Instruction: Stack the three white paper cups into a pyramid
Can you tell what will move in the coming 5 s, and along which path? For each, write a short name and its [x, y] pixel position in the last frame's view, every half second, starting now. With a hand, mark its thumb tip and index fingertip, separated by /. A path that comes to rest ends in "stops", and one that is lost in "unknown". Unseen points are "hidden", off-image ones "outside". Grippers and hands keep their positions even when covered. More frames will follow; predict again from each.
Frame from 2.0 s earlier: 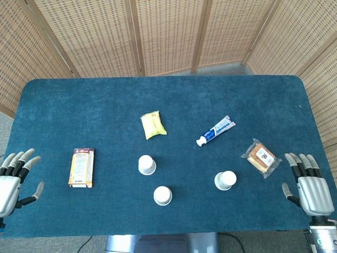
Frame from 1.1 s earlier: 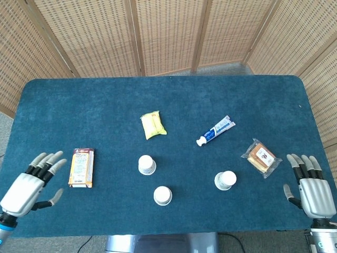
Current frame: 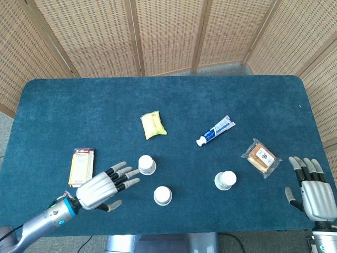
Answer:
white paper cup: [163, 196] [163, 196] [163, 196] [162, 195] [164, 188] [169, 176] [168, 167] stops
left robot hand: [121, 202]/[138, 180] [145, 208]/[166, 190] [153, 210]/[173, 192] [156, 203]/[171, 193] [160, 195]/[172, 186] [165, 182]/[176, 172] [165, 174]/[178, 161] [160, 172]/[178, 154] [142, 171]/[160, 152] [139, 174]/[155, 155] [139, 174]/[153, 158]
right robot hand: [287, 188]/[290, 158] [293, 190]/[298, 159] [299, 192]/[304, 161] [302, 192]/[309, 162] [304, 193]/[311, 163] [303, 194]/[310, 163] [303, 194]/[309, 164] [302, 194]/[309, 164] [300, 193]/[307, 163] stops

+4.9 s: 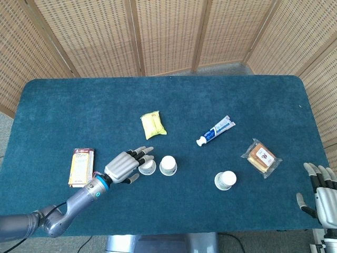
left robot hand: [138, 175]/[153, 158] [142, 170]/[153, 158] [143, 169]/[154, 157] [146, 171]/[157, 159] [147, 172]/[157, 160] [145, 173]/[156, 160] [145, 172]/[156, 158] [143, 171]/[157, 152] [133, 171]/[148, 149] [101, 173]/[113, 146] [75, 179]/[83, 150]
right robot hand: [299, 194]/[305, 164] [300, 195]/[306, 164] [300, 194]/[306, 164] [302, 195]/[308, 165] [302, 196]/[309, 166] [301, 196]/[308, 166] [300, 196]/[306, 166] [299, 197]/[306, 167] [287, 195]/[290, 164] [258, 195]/[252, 165] [239, 196]/[228, 167]

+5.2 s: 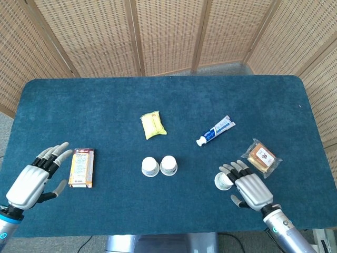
white paper cup: [225, 180] [225, 180] [225, 180] [226, 180] [227, 181] [227, 181] [228, 183] [226, 182] [217, 179] [202, 175] [190, 172]
left robot hand: [65, 181]/[72, 151] [64, 180]/[70, 151] [59, 180]/[64, 149] [58, 179]/[61, 149] [59, 179]/[63, 149] [61, 179]/[65, 149] [61, 179]/[65, 149] [62, 179]/[66, 149] [63, 179]/[68, 149] [62, 181]/[67, 151] [59, 182]/[64, 152]
right robot hand: [232, 196]/[220, 168] [227, 195]/[214, 168] [225, 192]/[213, 166] [225, 188]/[216, 171] [225, 188]/[220, 176] [226, 187]/[221, 177] [225, 186]/[221, 177] [222, 185]/[219, 177] [215, 182]/[211, 173] [201, 178]/[196, 169] [188, 176]/[182, 167]

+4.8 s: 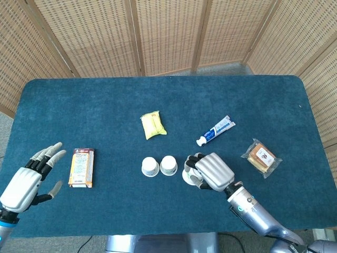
white paper cup: [193, 173] [184, 171] [173, 169] [164, 167] [160, 164] [156, 162] [157, 161] [157, 161] [159, 160] stops
left robot hand: [61, 182]/[65, 151] [58, 183]/[62, 152] [54, 184]/[57, 153] [52, 184]/[54, 153] [49, 184]/[51, 153] [46, 185]/[48, 154] [46, 186]/[47, 154] [45, 186]/[47, 155] stops
right robot hand: [192, 177]/[186, 168] [182, 175]/[176, 166] [171, 173]/[164, 164] [161, 172]/[154, 163] [155, 169]/[148, 161] [150, 168]/[143, 160] [151, 167]/[144, 159] [152, 166]/[144, 159] [153, 165]/[145, 157] stops

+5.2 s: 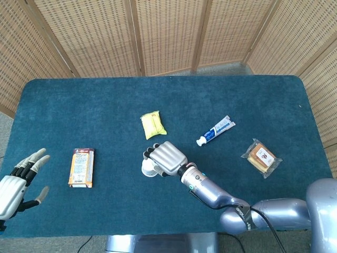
right robot hand: [155, 167]/[145, 157] [156, 167]/[146, 156] [157, 169]/[146, 156] [156, 169]/[145, 156] [156, 170]/[143, 156] [158, 171]/[140, 153] [160, 172]/[140, 152] [161, 172]/[141, 151] [160, 170]/[143, 147] [171, 164]/[154, 138] [191, 155]/[176, 132]

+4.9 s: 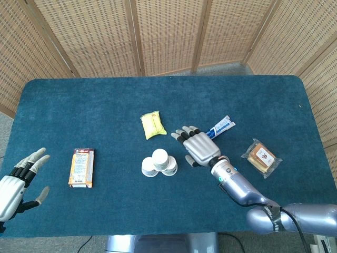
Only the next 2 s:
left robot hand: [48, 187]/[50, 156] [45, 187]/[46, 156] [41, 189]/[41, 158] [32, 193]/[29, 161] [26, 196]/[22, 164]
right robot hand: [186, 157]/[172, 134] [207, 148]/[195, 124] [227, 142]/[220, 116] [256, 151]/[255, 124] [275, 158]/[278, 131]

